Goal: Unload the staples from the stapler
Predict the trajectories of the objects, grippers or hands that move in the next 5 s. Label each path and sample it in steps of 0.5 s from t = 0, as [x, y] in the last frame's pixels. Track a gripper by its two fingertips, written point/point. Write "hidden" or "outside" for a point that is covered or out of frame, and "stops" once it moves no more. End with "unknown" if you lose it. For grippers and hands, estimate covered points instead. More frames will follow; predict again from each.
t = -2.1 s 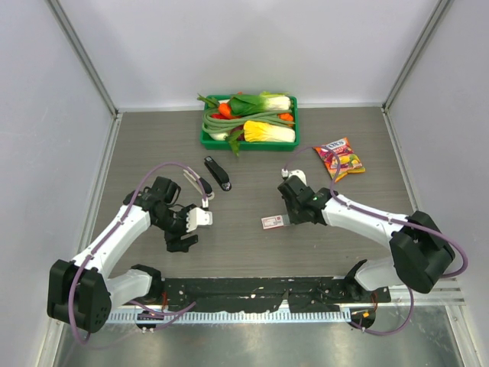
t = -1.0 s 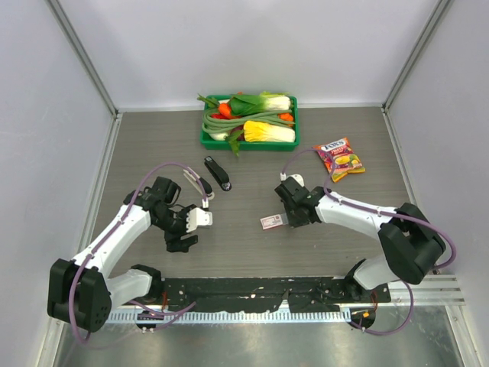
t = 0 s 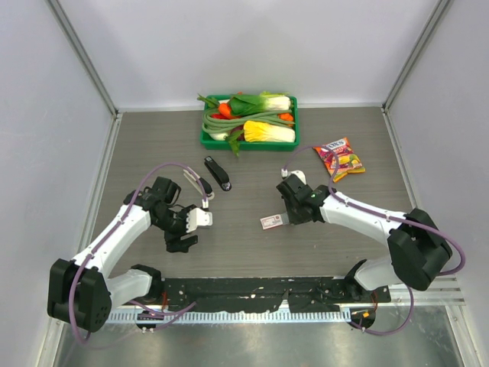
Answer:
robot's left gripper: [188, 231]/[188, 251] [188, 232]/[188, 251] [188, 232]/[188, 251] [188, 232]/[188, 251] [188, 232]/[188, 252] [188, 232]/[188, 252] [188, 233]/[187, 252] [188, 233]/[187, 253] [187, 234]/[187, 254] [179, 229]/[178, 251] [177, 224]/[172, 246]
robot's right gripper: [296, 219]/[296, 219] [297, 223]/[297, 223] [297, 224]/[297, 224] [293, 219]/[293, 219] [293, 218]/[293, 218] [296, 223]/[296, 222] [296, 224]/[296, 224] [293, 221]/[294, 221] [295, 220]/[296, 220] [290, 213]/[290, 213] [288, 204]/[289, 204]

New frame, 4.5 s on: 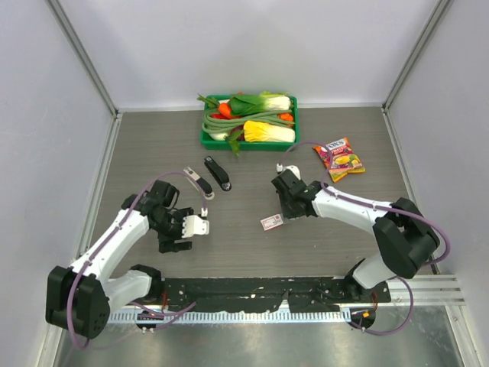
robot's left gripper: [180, 229]/[178, 251] [177, 224]/[172, 247] [172, 221]/[168, 240] [176, 223]/[171, 240] [185, 219]/[179, 234] [188, 214]/[184, 230] [181, 224]/[182, 242] [179, 227]/[182, 238] [180, 232]/[181, 237] [189, 218]/[190, 219] [225, 168]/[225, 169]
robot's right gripper: [290, 213]/[290, 213] [288, 204]/[289, 204] [287, 203]/[288, 203] [288, 203]/[289, 203] [288, 203]/[290, 203] [290, 204]/[291, 204] [290, 203]/[291, 203] [290, 203]/[291, 203] [290, 203]/[291, 203] [290, 203]/[290, 203] [278, 194]/[282, 194]

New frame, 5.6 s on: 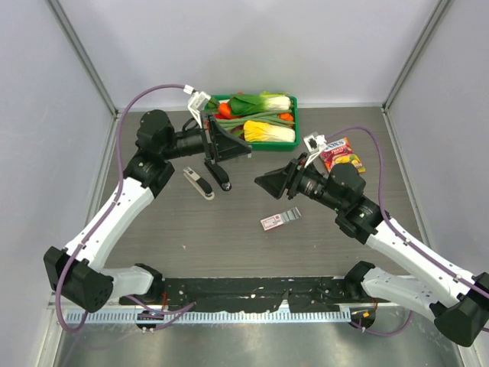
small silver staple strip: [249, 154] [248, 159] [248, 161] [248, 161] [249, 161] [256, 164] [265, 180] hidden hidden hidden hidden
robot's left gripper: [251, 147]/[251, 148] [250, 151]/[250, 152] [249, 155]/[250, 156] [249, 156]/[249, 157] [249, 157]/[249, 158] [246, 156]/[250, 166] [224, 164]/[239, 180] [200, 192]/[218, 211] stops
robot's right gripper: [256, 179]/[265, 174] [249, 170]/[255, 165] [246, 163]/[250, 159] [247, 163]/[249, 160] [247, 163]/[248, 162] [255, 167]/[257, 165] [271, 191]/[274, 190] [294, 213]/[298, 212] [297, 219]/[301, 218] stops

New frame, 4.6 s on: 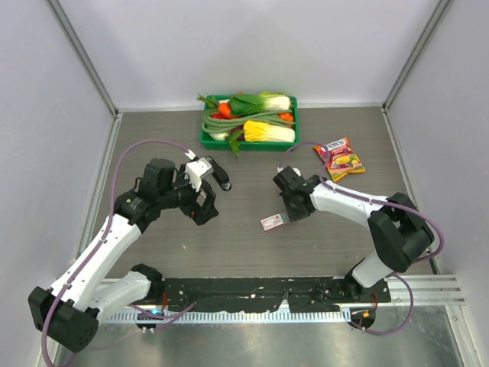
robot's left gripper: [201, 193]/[218, 212] [202, 194]/[219, 212] [203, 194]/[220, 213] [204, 195]/[221, 214] [204, 196]/[221, 214] [205, 196]/[221, 214] [205, 196]/[221, 214] [205, 196]/[221, 214] [205, 196]/[221, 214] [212, 198]/[226, 219] [231, 190]/[242, 212]
robot's right gripper: [296, 219]/[299, 218] [295, 217]/[298, 216] [294, 217]/[299, 216] [293, 217]/[300, 215] [297, 211]/[297, 210] [296, 215]/[296, 215] [299, 216]/[299, 216] [298, 215]/[298, 215] [297, 214]/[297, 214] [298, 198]/[299, 198] [301, 208]/[305, 209]

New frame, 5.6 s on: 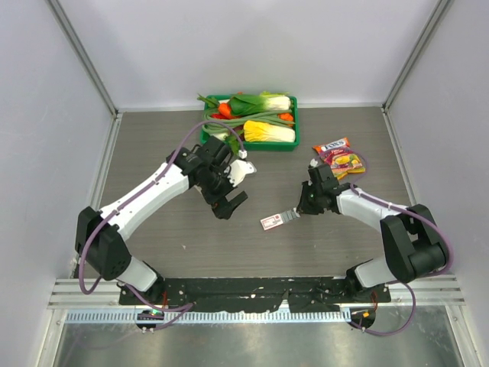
red and white staple box: [280, 219] [276, 217] [274, 216] [272, 215] [269, 213] [267, 212] [266, 211] [264, 211] [261, 211] [258, 211] [256, 212]
small silver staple strip: [292, 214] [289, 215] [287, 215] [285, 214] [283, 212] [281, 211] [278, 210] [275, 210] [271, 210] hidden hidden
robot's left gripper: [217, 195]/[230, 217] [217, 198]/[227, 221] [229, 199]/[238, 219] [238, 207]/[242, 220] [244, 208]/[246, 219] [246, 210]/[246, 216] stops
robot's right gripper: [298, 211]/[300, 212] [295, 213]/[297, 214] [294, 215]/[295, 215] [292, 214]/[293, 214] [288, 210]/[289, 211] [287, 210]/[288, 210] [284, 208]/[285, 209] [280, 209]/[281, 209] [277, 209]/[278, 209] [269, 208]/[270, 208] [266, 209]/[267, 209]

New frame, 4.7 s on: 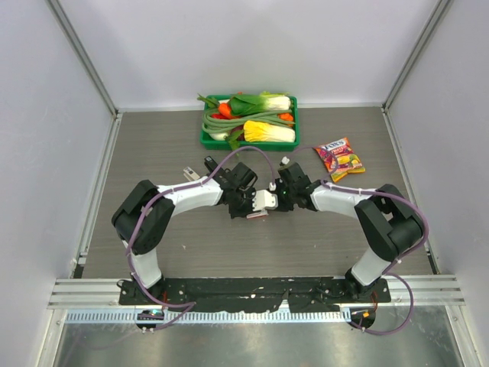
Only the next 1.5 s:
robot's left gripper: [246, 214]/[246, 216] [245, 213]/[245, 216] [244, 202]/[247, 219] [206, 164]/[222, 186]
robot's right gripper: [267, 209]/[267, 209] [265, 209]/[267, 210] [272, 204]/[288, 209] [281, 190]/[301, 193]

